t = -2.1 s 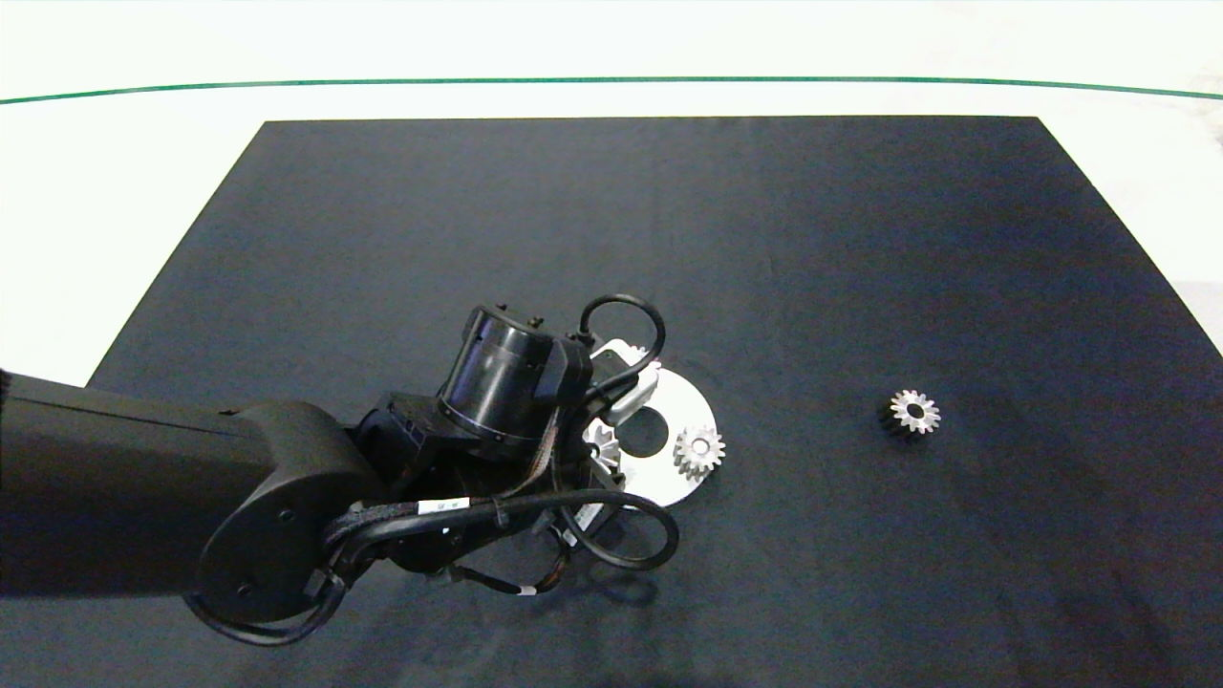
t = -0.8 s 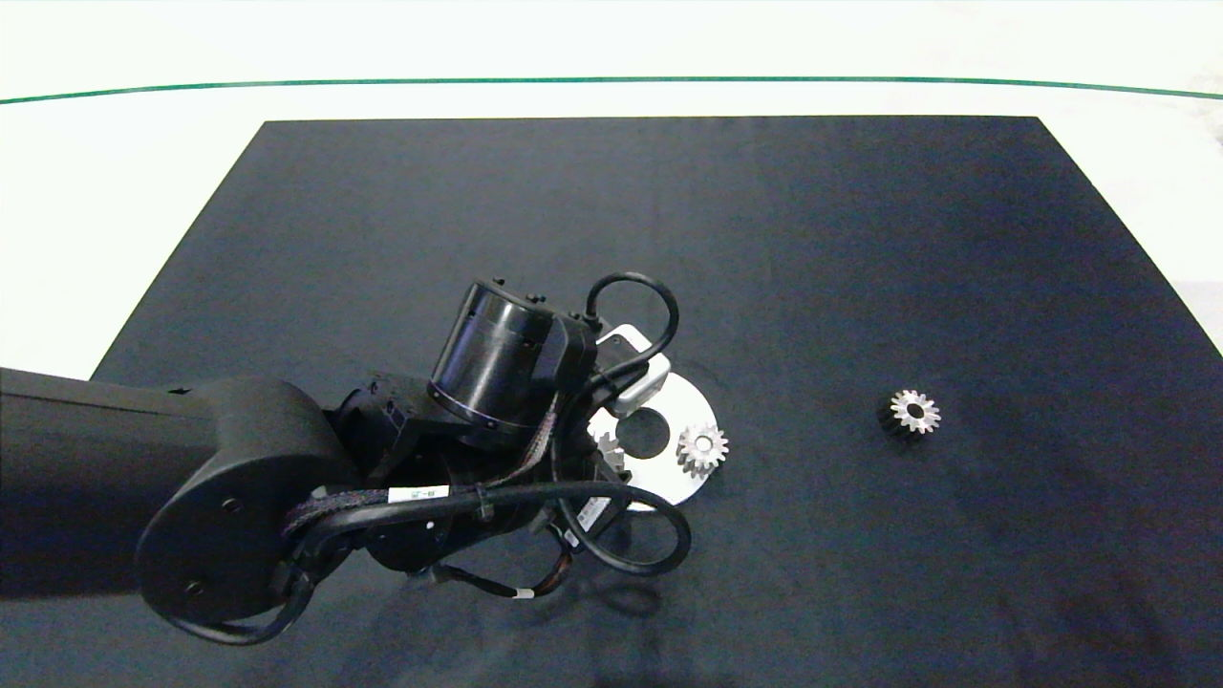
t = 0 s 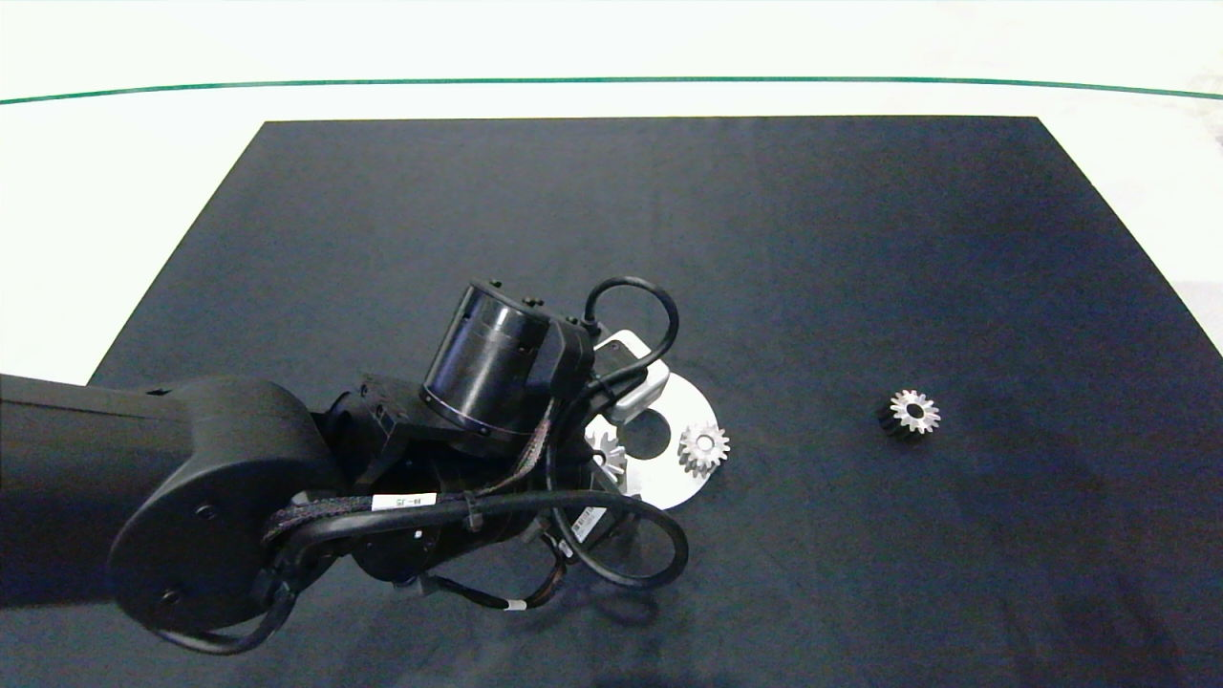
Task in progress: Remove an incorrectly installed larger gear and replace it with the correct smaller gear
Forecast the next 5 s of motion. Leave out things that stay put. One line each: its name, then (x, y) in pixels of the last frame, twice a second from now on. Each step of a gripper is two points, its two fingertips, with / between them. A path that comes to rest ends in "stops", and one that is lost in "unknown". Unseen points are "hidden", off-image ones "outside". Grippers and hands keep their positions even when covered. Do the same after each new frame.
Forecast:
larger silver gear: (600, 461) (600, 459) (602, 462) (602, 462) (602, 462) (603, 462) (604, 462) (605, 462) (606, 461) (600, 456) (569, 442)
robot's left gripper: (570, 417)/(643, 510) (571, 423)/(644, 514) (575, 431)/(640, 511) (580, 438)/(634, 503) (587, 441)/(630, 492) (592, 449)/(623, 487) (598, 457)/(618, 481) (600, 460)/(617, 480) (602, 458)/(618, 478) (602, 449)/(619, 469) (575, 439)/(593, 460)

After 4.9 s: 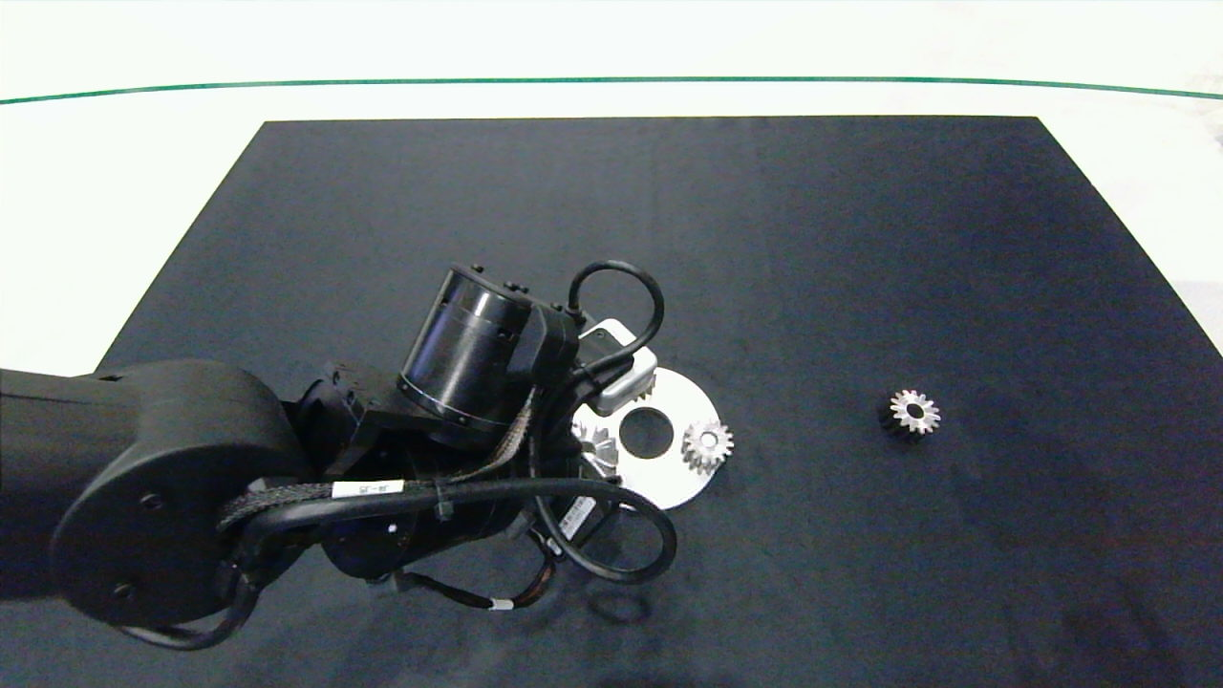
larger silver gear: (590, 451) (510, 421) (455, 434) (451, 456) stops
robot's left gripper: (585, 447)/(603, 468) (502, 418)/(520, 437) (454, 435)/(472, 452) (419, 427)/(497, 499) (417, 424)/(496, 496) (376, 380)/(469, 455) (157, 357)/(293, 432) outside/(43, 459) outside outside outside
robot's right gripper: outside outside outside outside outside outside (1081, 464)/(1203, 427) (947, 442)/(1042, 403) (888, 431)/(975, 397) (880, 431)/(955, 403) (887, 415)/(949, 393)

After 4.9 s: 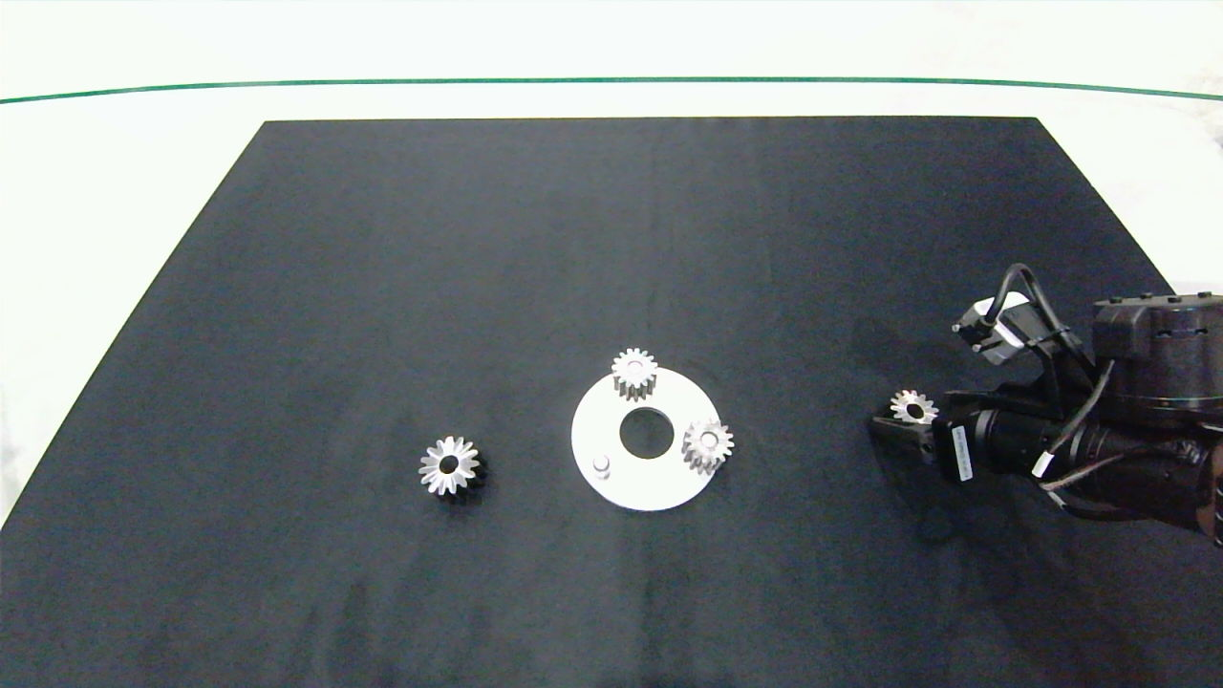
smaller silver gear: (913, 413) (913, 413) (919, 411) (924, 409) (928, 406) (906, 389) (838, 393) (751, 408) (663, 424) (630, 436) (616, 446)
robot's right gripper: (885, 416)/(950, 393) (892, 417)/(944, 398) (898, 416)/(937, 402) (906, 413)/(932, 404) (915, 410)/(929, 405) (898, 386)/(913, 381) (836, 383)/(849, 374) (739, 376)/(753, 364) (641, 423)/(655, 409) (614, 453)/(627, 439) (592, 459)/(604, 445)

